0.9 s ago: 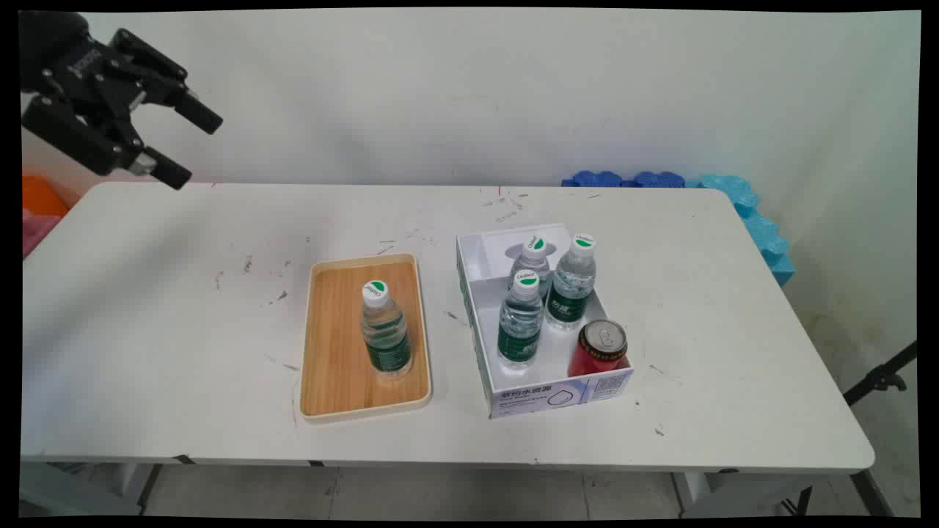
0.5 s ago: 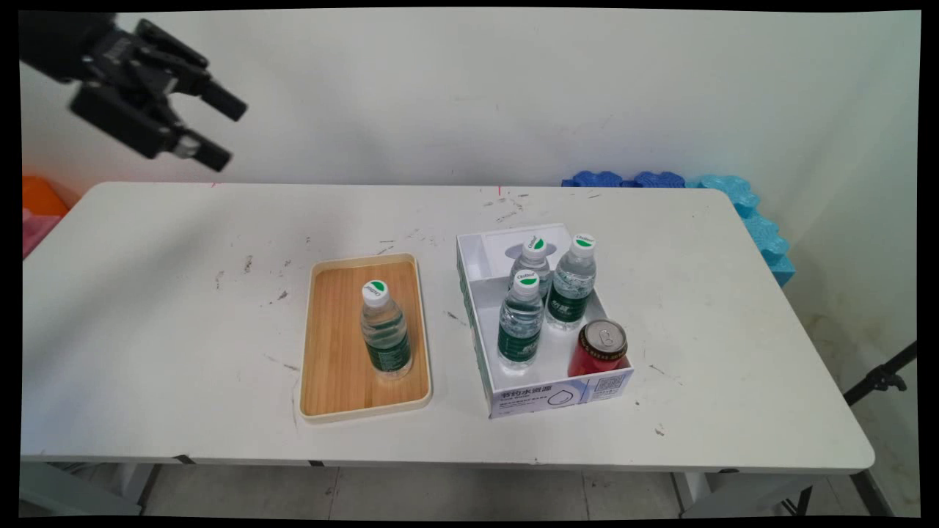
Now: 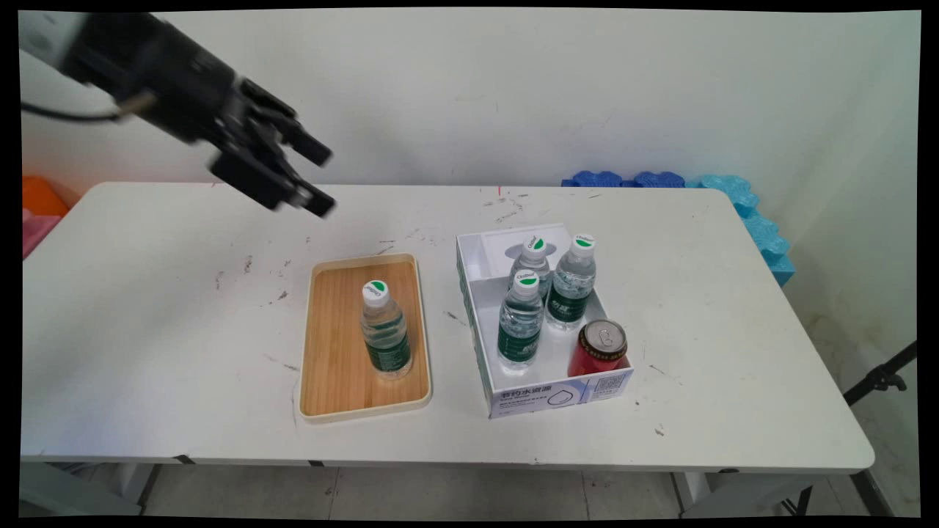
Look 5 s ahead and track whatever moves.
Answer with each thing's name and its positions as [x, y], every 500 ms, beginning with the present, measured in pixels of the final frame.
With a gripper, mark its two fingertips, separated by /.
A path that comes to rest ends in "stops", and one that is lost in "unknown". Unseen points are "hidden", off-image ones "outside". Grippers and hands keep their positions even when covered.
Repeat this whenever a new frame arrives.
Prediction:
clear water bottle with green label: [521, 323] [521, 323] [521, 323] [521, 323] [521, 323] [522, 323] [525, 323] [522, 314] [508, 259] [480, 200] [403, 174]
black robot gripper: [329, 208]/[327, 157] [405, 278]/[394, 224] [468, 315]/[450, 263] [500, 329]/[480, 277] [523, 339]/[503, 289] [534, 341]/[518, 295] [538, 339]/[527, 303] [535, 333]/[525, 296] [524, 279]/[513, 242] [497, 220]/[488, 184] [415, 193]/[413, 160]

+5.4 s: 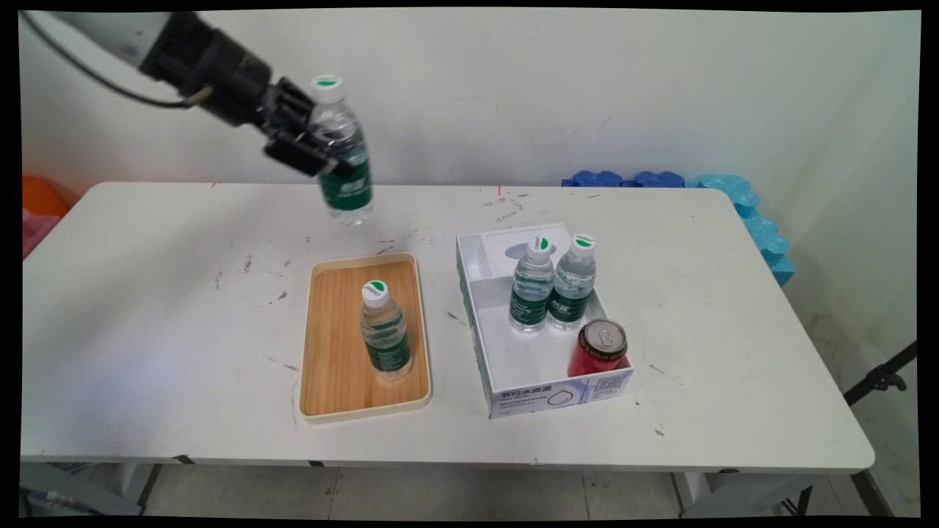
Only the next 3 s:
clear water bottle with green label: [340, 153] [284, 206] [275, 264] [289, 296] [308, 323] [321, 336] [324, 339]
black robot gripper: [349, 172]/[354, 141] [289, 228]/[297, 193] [281, 287]/[290, 249] [296, 319]/[303, 280] [315, 344]/[320, 306] [328, 357]/[332, 319] [329, 367]/[334, 313]

